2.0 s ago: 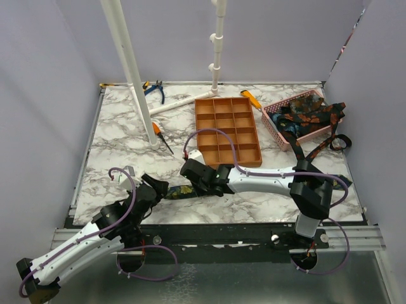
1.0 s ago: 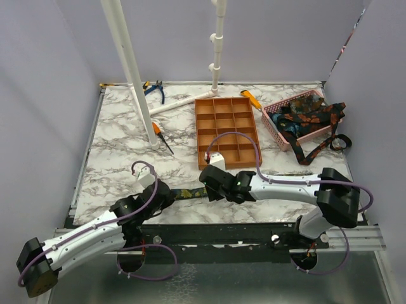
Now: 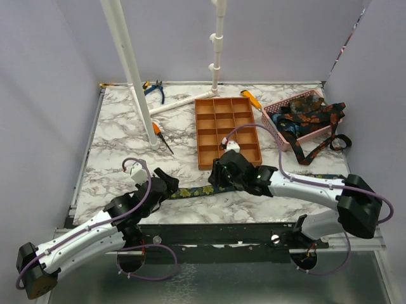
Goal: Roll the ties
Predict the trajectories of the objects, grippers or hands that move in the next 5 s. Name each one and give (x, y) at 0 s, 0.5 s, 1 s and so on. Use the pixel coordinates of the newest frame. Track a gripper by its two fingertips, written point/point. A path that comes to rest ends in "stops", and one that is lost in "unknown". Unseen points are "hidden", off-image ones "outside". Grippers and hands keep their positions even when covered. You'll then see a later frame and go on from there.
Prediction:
robot's left gripper: (165, 187)/(177, 180) (157, 192)/(169, 184) (158, 197)/(170, 190) (162, 195)/(167, 193) (164, 195)/(164, 195) (165, 193)/(165, 193) (165, 192)/(165, 192) (174, 185)/(174, 185) (179, 188)/(179, 188) (177, 185)/(177, 185) (183, 191)/(183, 191)
robot's right gripper: (209, 179)/(216, 178) (188, 186)/(190, 185) (194, 193)/(195, 193) (195, 193)/(195, 193) (195, 192)/(195, 192) (192, 190)/(192, 190) (187, 195)/(187, 195) (175, 193)/(175, 193) (174, 193)/(174, 193) (181, 184)/(184, 183) (206, 188)/(210, 187)

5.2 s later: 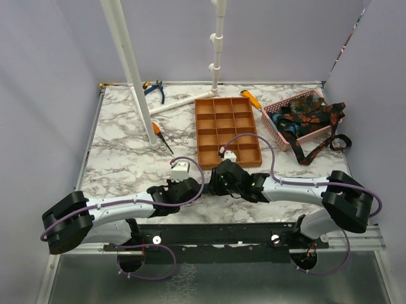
robot's left gripper: (185, 192)/(185, 192) (189, 188)/(189, 188) (190, 188)/(191, 188) (188, 186)/(199, 186) (172, 180)/(185, 177) (154, 186)/(168, 179) (163, 190)/(179, 184) (169, 188)/(184, 183) (175, 187)/(187, 183) (183, 190)/(191, 187) (188, 190)/(195, 188)
robot's right gripper: (207, 188)/(211, 188) (208, 189)/(212, 188) (208, 189)/(213, 189) (209, 189)/(215, 189) (189, 185)/(195, 183) (186, 188)/(189, 187) (194, 190)/(196, 190) (195, 189)/(197, 188) (197, 189)/(199, 189) (198, 190)/(200, 190) (203, 192)/(205, 192)

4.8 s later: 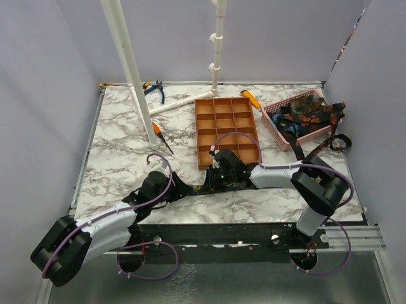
blue tie with yellow flowers: (268, 182) (268, 182) (268, 182) (268, 182) (265, 183) (252, 185) (248, 186) stops
robot's left gripper: (185, 191)/(192, 188) (191, 190)/(195, 189) (191, 190)/(192, 190) (187, 192)/(187, 191) (185, 188)/(186, 187) (179, 187)/(180, 187) (175, 181)/(176, 181) (176, 185)/(177, 185) (181, 188)/(185, 188) (178, 185)/(195, 188) (166, 177)/(186, 173)
robot's right gripper: (203, 191)/(205, 191) (204, 192)/(205, 192) (202, 187)/(205, 187) (197, 190)/(197, 190) (193, 190)/(193, 190) (174, 191)/(174, 191) (174, 185)/(178, 186) (202, 185)/(207, 185) (215, 191)/(221, 191) (214, 190)/(222, 190) (199, 187)/(205, 186)

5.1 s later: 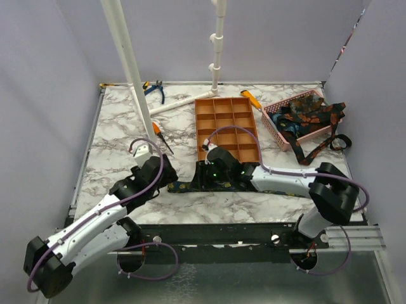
robot's left gripper: (156, 178)/(175, 171) (153, 185)/(170, 175) (163, 185)/(179, 177) (174, 189)/(187, 183) (179, 187)/(186, 184) (182, 185)/(184, 184) (172, 182)/(174, 181) (167, 179)/(169, 178) (166, 176)/(168, 175) (167, 181)/(169, 182) (174, 184)/(177, 185)
robot's right gripper: (190, 187)/(196, 185) (183, 187)/(187, 187) (189, 187)/(192, 186) (192, 186)/(195, 186) (193, 186)/(195, 185) (194, 186)/(200, 185) (207, 180)/(209, 179) (205, 188)/(207, 187) (212, 193)/(220, 191) (226, 191)/(234, 190) (234, 189)/(242, 189)

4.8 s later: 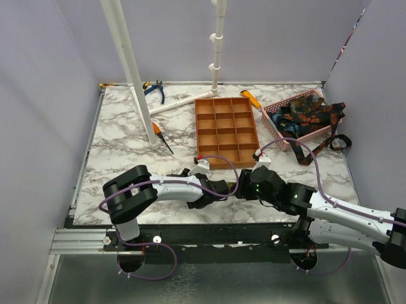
blue tie with yellow flowers: (249, 193) (249, 193) (248, 192) (239, 191) (239, 190) (239, 190) stops
robot's left gripper: (173, 183)/(175, 183) (174, 185)/(186, 189) (179, 181)/(201, 186) (157, 173)/(175, 164) (156, 177)/(173, 167) (161, 179)/(176, 169) (168, 180)/(181, 172) stops
robot's right gripper: (231, 188)/(239, 188) (235, 189)/(244, 189) (236, 189)/(245, 189) (200, 190)/(204, 189) (178, 187)/(181, 186) (187, 187)/(190, 187) (192, 188)/(195, 188) (194, 185)/(198, 185) (190, 181)/(193, 181) (194, 180)/(199, 181) (192, 181)/(195, 182)

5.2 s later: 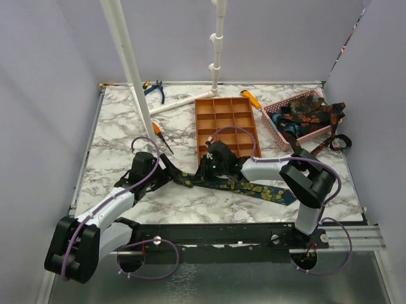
blue tie with yellow flowers: (241, 187) (241, 187) (241, 187) (241, 187) (241, 187) (241, 187) (241, 187) (240, 186) (238, 186) (232, 185) (220, 182)
robot's left gripper: (167, 180)/(181, 171) (167, 180)/(181, 171) (167, 180)/(181, 172) (166, 179)/(180, 171) (165, 176)/(180, 168) (168, 173)/(184, 166) (178, 173)/(191, 168) (185, 171)/(189, 169) (181, 169)/(182, 169) (172, 176)/(175, 175) (157, 173)/(160, 172)
robot's right gripper: (193, 181)/(194, 181) (191, 174)/(192, 174) (194, 174)/(198, 174) (194, 172)/(197, 172) (191, 176)/(193, 176) (195, 178)/(198, 178) (197, 178)/(198, 178) (197, 178)/(198, 178) (203, 173)/(208, 174) (213, 181)/(217, 180) (221, 185)/(224, 185)

